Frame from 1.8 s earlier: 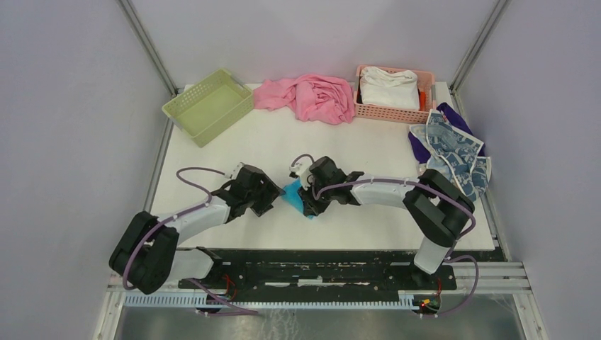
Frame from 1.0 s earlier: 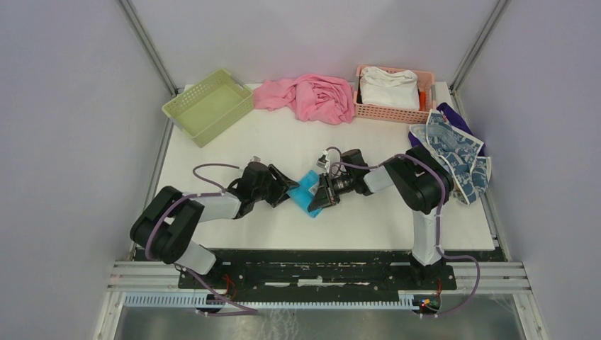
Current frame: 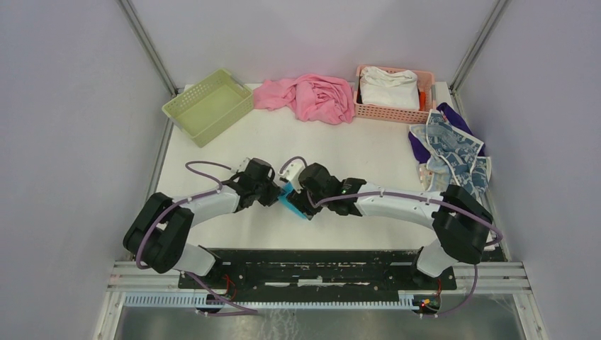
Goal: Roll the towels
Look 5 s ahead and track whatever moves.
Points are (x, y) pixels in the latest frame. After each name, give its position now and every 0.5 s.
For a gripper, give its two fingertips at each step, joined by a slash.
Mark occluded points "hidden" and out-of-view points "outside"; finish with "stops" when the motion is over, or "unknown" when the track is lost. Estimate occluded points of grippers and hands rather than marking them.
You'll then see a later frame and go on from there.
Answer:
robot's left gripper: (280, 195)/(283, 192) (279, 196)/(282, 192) (274, 200)/(279, 194) (262, 202)/(272, 185) (273, 206)/(284, 191) (283, 199)/(288, 191) (283, 198)/(288, 192) (282, 199)/(288, 191) (271, 202)/(284, 188) (275, 207)/(287, 193) (286, 202)/(295, 190)
robot's right gripper: (300, 209)/(310, 195) (294, 216)/(300, 202) (296, 210)/(298, 207) (297, 209)/(299, 207) (298, 208)/(299, 208) (300, 208)/(302, 208) (302, 205)/(310, 195) (302, 216)/(306, 205) (299, 210)/(300, 209) stops

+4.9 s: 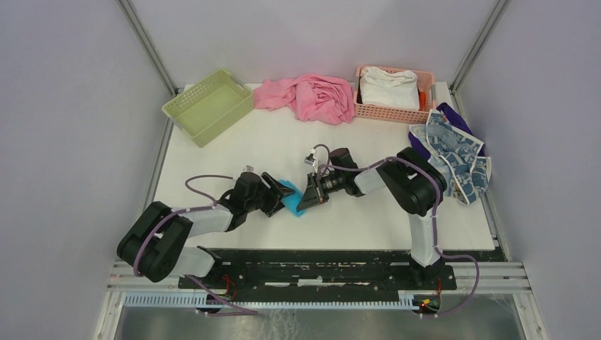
bright blue towel: (293, 198) (294, 196) (295, 193) (290, 181) (259, 137) (228, 131) (197, 125) (187, 138) (179, 144) (175, 147) (172, 148)
green plastic basket: (208, 107) (208, 107) (208, 107) (208, 107) (208, 107) (208, 108) (208, 109) (202, 119) (196, 126) (192, 130) (190, 133)
robot's left gripper: (285, 203)/(294, 191) (288, 201)/(296, 189) (294, 196)/(299, 189) (288, 187)/(293, 181) (255, 138)/(260, 131) (209, 102)/(213, 95) (197, 128)/(201, 121) (188, 145)/(193, 139) (179, 152)/(185, 147) (173, 155)/(180, 151) (165, 160)/(175, 155)
robot's right gripper: (298, 210)/(299, 209) (301, 208)/(301, 208) (302, 206)/(302, 206) (306, 198)/(313, 197) (324, 198)/(339, 191) (329, 199)/(347, 190) stops

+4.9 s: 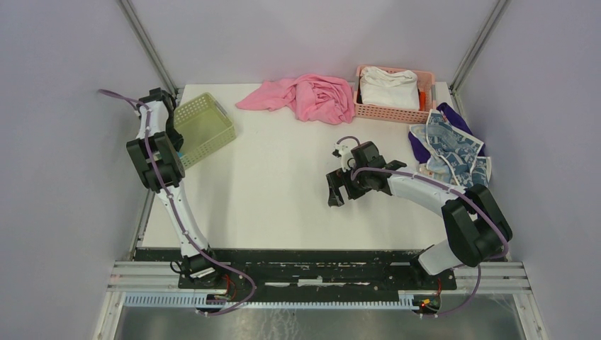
blue and white patterned towel: (454, 154) (454, 154) (454, 154) (454, 154) (454, 154) (453, 154) (450, 152) (448, 149) (446, 142) (442, 130) (439, 118)
orange and pale blue patterned towel: (445, 175) (445, 175) (445, 175) (445, 175) (445, 175) (445, 175) (445, 175) (445, 174) (445, 171) (438, 158) (431, 145)
robot's left gripper: (166, 160)/(175, 154) (161, 162)/(177, 154) (159, 158)/(175, 148) (157, 151)/(175, 138) (198, 145)/(220, 131) (226, 148)/(253, 146) (216, 153)/(244, 149) stops
robot's right gripper: (329, 203)/(347, 194) (329, 203)/(347, 193) (329, 203)/(347, 193) (333, 200)/(351, 190) (357, 159)/(383, 152) (425, 151)/(453, 157) (436, 150)/(460, 158) (454, 158)/(460, 160) (480, 132)/(480, 132) (459, 67)/(459, 67) (460, 70)/(460, 70)

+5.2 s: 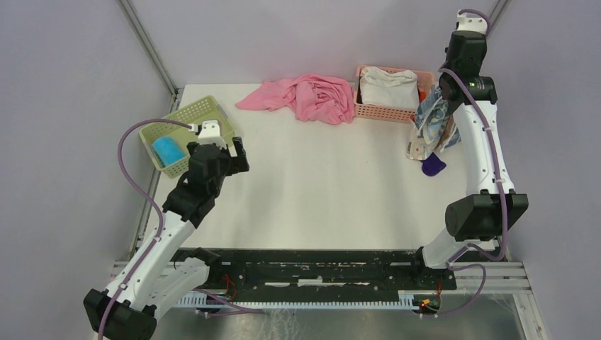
blue and white patterned towel: (438, 115) (437, 131) (435, 144) (434, 144) (432, 142) (447, 114) (427, 96) (313, 134) (285, 162) stops
robot's left gripper: (215, 154)/(243, 151) (215, 154)/(243, 151) (217, 154)/(245, 151) (217, 154)/(245, 151) (217, 154)/(244, 151) (217, 154)/(244, 151) (217, 154)/(245, 151) (216, 153)/(244, 150) (223, 155)/(250, 153) (235, 176)/(259, 170) (243, 187)/(258, 183)
robot's right gripper: (464, 73)/(465, 73) (457, 120)/(471, 122) (438, 131)/(456, 134) (427, 118)/(442, 124) (435, 119)/(436, 120) (467, 79)/(467, 79) (436, 23)/(436, 23) (298, 105)/(302, 104) (305, 161)/(315, 156) (317, 167)/(327, 167) (311, 168)/(315, 169)

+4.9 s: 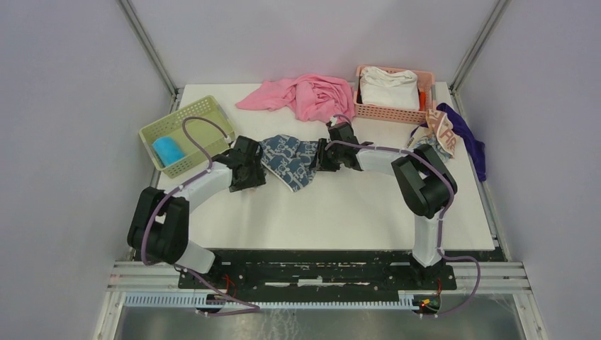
blue and white patterned towel: (286, 162) (300, 158) (293, 156) (291, 156) (287, 156) (288, 149) (306, 118) (316, 149) (314, 175) (312, 177) (310, 185)
robot's left gripper: (242, 187)/(260, 183) (232, 160)/(232, 160) (230, 157)/(230, 157) (233, 160)/(233, 160) (233, 160)/(233, 160) (227, 157)/(227, 157) (232, 102)/(232, 102) (241, 178)/(245, 178) (236, 189)/(254, 182) (256, 166)/(271, 161) (247, 191)/(263, 182)
robot's right gripper: (310, 168)/(316, 169) (350, 146)/(350, 146) (360, 126)/(368, 127) (337, 149)/(347, 149) (323, 143)/(331, 140) (332, 141)/(332, 141) (383, 82)/(383, 82) (376, 181)/(377, 181) (385, 184)/(395, 189) (358, 190)/(370, 193) (361, 202)/(373, 205)

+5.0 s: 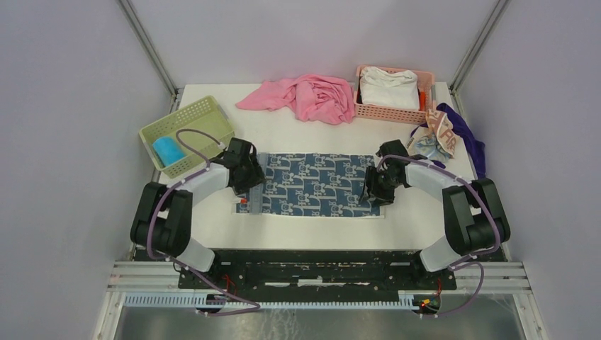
robot's left gripper: (248, 189)/(264, 181) (234, 178)/(253, 171) (237, 157)/(247, 155) (243, 162)/(251, 161) (247, 161)/(252, 161) (251, 162)/(251, 162) (244, 160)/(244, 160) (244, 159)/(244, 159) (244, 160)/(244, 160) (244, 160)/(244, 160) (241, 136)/(241, 136)
robot's right gripper: (360, 201)/(372, 205) (366, 202)/(381, 204) (363, 191)/(378, 192) (363, 190)/(377, 191) (362, 191)/(376, 191) (362, 188)/(376, 188) (353, 163)/(367, 160) (373, 158)/(381, 155) (374, 162)/(380, 159) (376, 160)/(378, 159) (377, 145)/(377, 145)

